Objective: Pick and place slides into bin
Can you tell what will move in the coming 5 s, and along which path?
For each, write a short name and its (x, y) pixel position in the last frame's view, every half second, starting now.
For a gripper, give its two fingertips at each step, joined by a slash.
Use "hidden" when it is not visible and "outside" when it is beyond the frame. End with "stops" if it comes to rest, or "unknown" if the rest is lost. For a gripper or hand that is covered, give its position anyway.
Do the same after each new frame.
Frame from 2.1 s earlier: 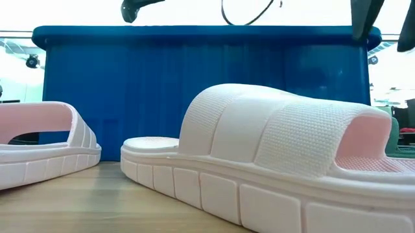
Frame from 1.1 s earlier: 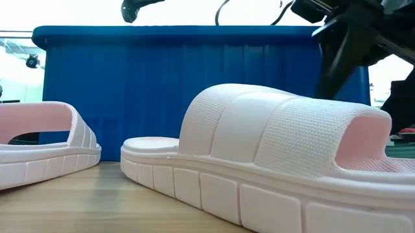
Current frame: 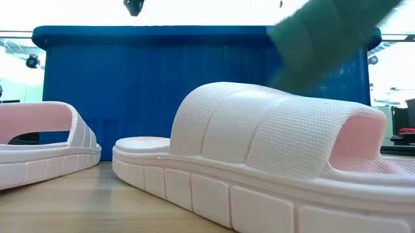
green slide sandal: (331, 38) hidden hidden hidden (215, 1) (209, 1) hidden hidden (219, 3) (226, 6) (228, 12)

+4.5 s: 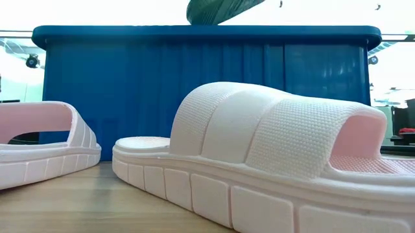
green slide sandal: (226, 6) (228, 12) (211, 23) hidden hidden hidden hidden hidden hidden hidden hidden
left gripper: outside outside (202, 31)/(217, 17) (214, 46)/(226, 36) (223, 57)/(233, 50) (226, 76)/(236, 69) (226, 88)/(236, 81) (225, 91)/(235, 85) (223, 98)/(234, 92) (220, 107)/(231, 100) (219, 113)/(230, 106)

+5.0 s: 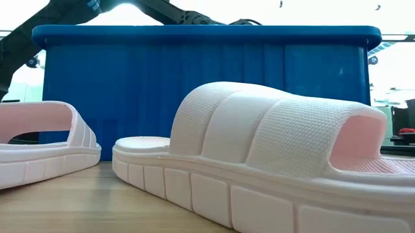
left gripper: (219, 113)/(230, 106) (213, 114)/(236, 104) (212, 100)/(239, 91) (216, 77)/(240, 70) (192, 19)/(200, 17) outside outside (76, 14)/(80, 17) (43, 63)/(47, 64) (17, 82)/(35, 67) (26, 48)/(38, 47)

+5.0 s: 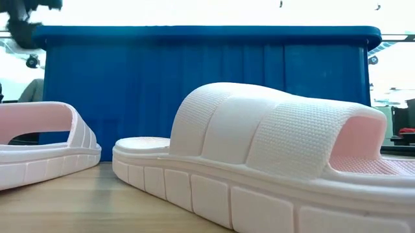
pink slide sandal: (43, 145) (43, 145) (43, 145) (43, 145) (43, 145) (43, 145) (43, 145) (44, 145) (44, 117) (43, 89) hidden
left gripper: (26, 48)/(38, 47) (69, 2)/(76, 2) outside outside (11, 46)/(53, 55) (21, 73)/(58, 71) (21, 113)/(51, 103) (23, 139)/(40, 126) (26, 107)/(39, 94) (29, 70)/(40, 58) outside

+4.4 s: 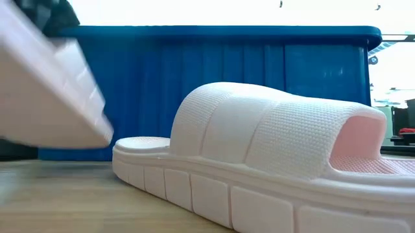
pink slide sandal: (43, 89) hidden hidden hidden hidden hidden (175, 26) hidden hidden hidden hidden
left gripper: (29, 70)/(40, 58) outside outside outside outside outside (173, 47)/(184, 37) (180, 80)/(189, 74) (180, 113)/(189, 107) (177, 129)/(188, 124) (168, 131)/(193, 125)

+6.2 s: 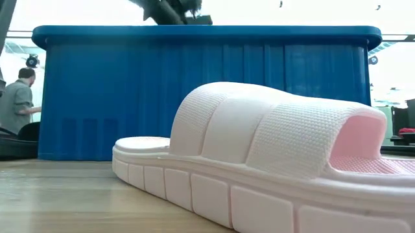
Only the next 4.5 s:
pink slide sandal: (272, 162) (272, 162) (272, 162) (272, 162) (272, 162) (272, 162) (273, 162) (276, 162) (276, 162) (278, 151)
left gripper: (174, 47)/(195, 40) (173, 30)/(185, 24) (170, 14)/(179, 11) (172, 21)/(182, 7) (178, 68)/(214, 42) (183, 112)/(259, 24) (189, 119)/(273, 49) (193, 122)/(291, 50) (192, 126)/(279, 76) (210, 123)/(238, 63)

